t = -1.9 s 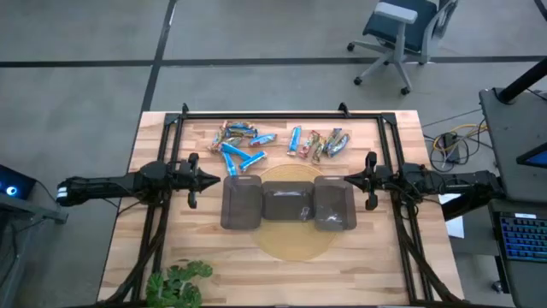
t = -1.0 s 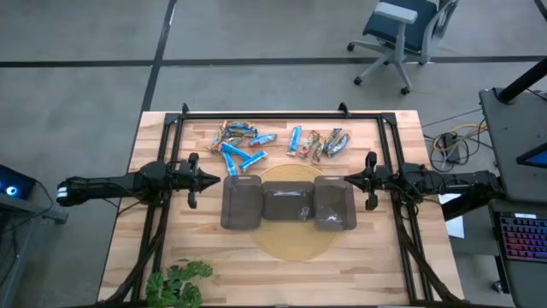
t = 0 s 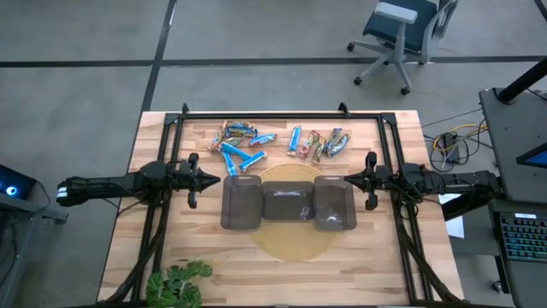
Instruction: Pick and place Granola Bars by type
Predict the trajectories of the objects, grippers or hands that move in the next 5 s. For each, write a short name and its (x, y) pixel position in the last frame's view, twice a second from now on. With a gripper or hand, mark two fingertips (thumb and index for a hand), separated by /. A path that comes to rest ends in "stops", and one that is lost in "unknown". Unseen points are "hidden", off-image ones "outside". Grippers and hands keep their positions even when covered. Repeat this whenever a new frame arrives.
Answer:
robot's left gripper: (222, 182)/(222, 182) (222, 182)/(222, 182) (222, 182)/(222, 182) (222, 177)/(222, 177) (217, 165)/(217, 165) (195, 146)/(195, 146) (161, 124)/(161, 124) (152, 104)/(152, 104) (173, 94)/(173, 94) (194, 97)/(194, 97) (212, 111)/(212, 111)
robot's right gripper: (344, 178)/(344, 178) (344, 176)/(344, 176) (344, 175)/(344, 175) (345, 173)/(345, 173) (349, 168)/(349, 168) (382, 149)/(382, 149) (414, 127)/(414, 127) (416, 99)/(416, 99) (413, 83)/(413, 83) (385, 94)/(385, 94) (358, 109)/(358, 109)

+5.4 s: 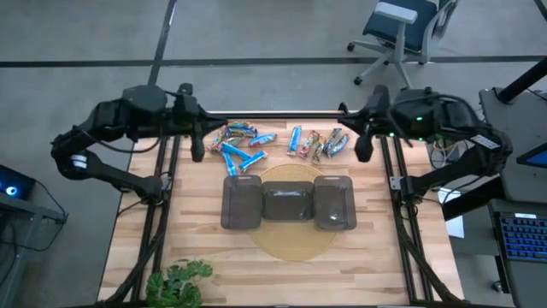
robot's left gripper: (226, 120)/(226, 120) (227, 113)/(227, 113) (219, 98)/(219, 98) (218, 95)/(218, 95) (223, 106)/(223, 106) (228, 113)/(228, 113) stops
robot's right gripper: (339, 120)/(339, 120) (326, 121)/(326, 121) (328, 106)/(328, 106) (331, 101)/(331, 101) (330, 113)/(330, 113) (330, 116)/(331, 116) (330, 116)/(331, 116) (329, 118)/(329, 118) (329, 119)/(329, 119) (332, 122)/(332, 122) (332, 122)/(332, 122)

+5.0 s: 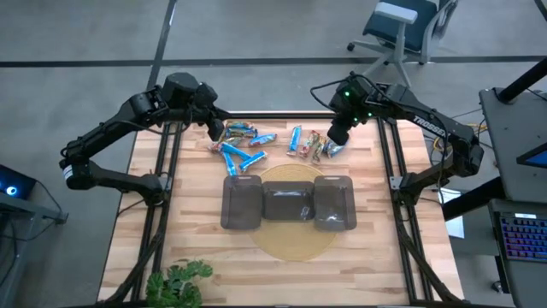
robot's left gripper: (230, 115)/(230, 115) (230, 115)/(230, 115) (230, 115)/(230, 115) (230, 115)/(230, 115) (230, 115)/(230, 115) (231, 126)/(231, 126) (230, 134)/(230, 134) stops
robot's right gripper: (332, 122)/(332, 122) (332, 122)/(332, 122) (332, 122)/(332, 122) (332, 122)/(332, 122) (333, 126)/(333, 126) (335, 133)/(335, 133) (335, 133)/(335, 133) (334, 132)/(334, 132) (334, 132)/(334, 132) (341, 137)/(341, 137) (343, 134)/(343, 134)

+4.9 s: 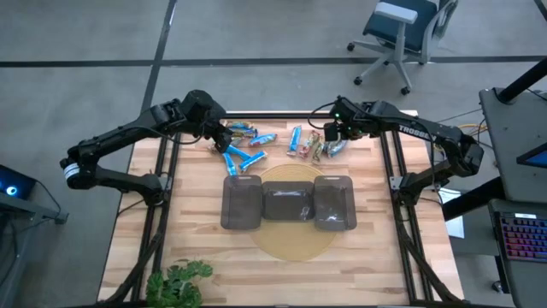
robot's right gripper: (343, 134)/(343, 134) (343, 134)/(343, 134) (343, 134)/(343, 134) (343, 134)/(343, 134) (343, 134)/(343, 134) (343, 134)/(343, 134) (343, 135)/(343, 135) (345, 141)/(346, 141) (335, 140)/(343, 141) (334, 138)/(345, 138) (320, 136)/(330, 135)

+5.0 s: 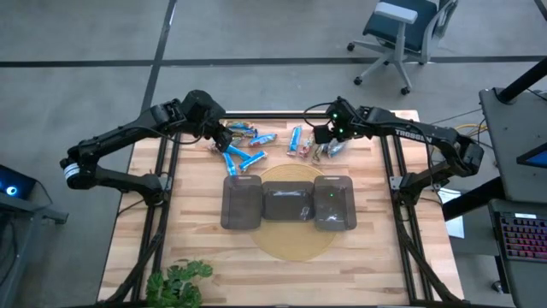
robot's right gripper: (320, 136)/(330, 135) (315, 135)/(324, 132) (316, 132)/(325, 127) (322, 146)/(326, 137) (314, 139)/(311, 129) (313, 142)/(307, 132) (312, 150)/(306, 141) (305, 145)/(300, 136) (309, 148)/(303, 139) stops

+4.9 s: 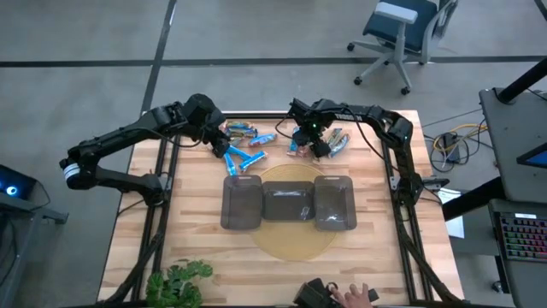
red-wrapped granola bar: (307, 144) (307, 144) (307, 144) (307, 144) (307, 144) (308, 145) (308, 145) (309, 145) (311, 140) (312, 132) (312, 125)
human hand: (333, 305)/(331, 289) (333, 305)/(332, 290) (333, 305)/(332, 290) (334, 305)/(334, 291) (335, 306)/(336, 295) (335, 306)/(337, 296) (336, 306)/(337, 297) (337, 306)/(338, 297) (339, 306)/(341, 299) (342, 306)/(345, 300) outside
robot's right gripper: (310, 149)/(305, 140) (310, 149)/(306, 141) (310, 149)/(306, 141) (311, 149)/(306, 141) (311, 149)/(309, 145) (310, 148)/(309, 146) (311, 148)/(309, 146) (311, 148)/(310, 146) (314, 142)/(312, 140) (311, 130)/(310, 127) (313, 125)/(313, 122)

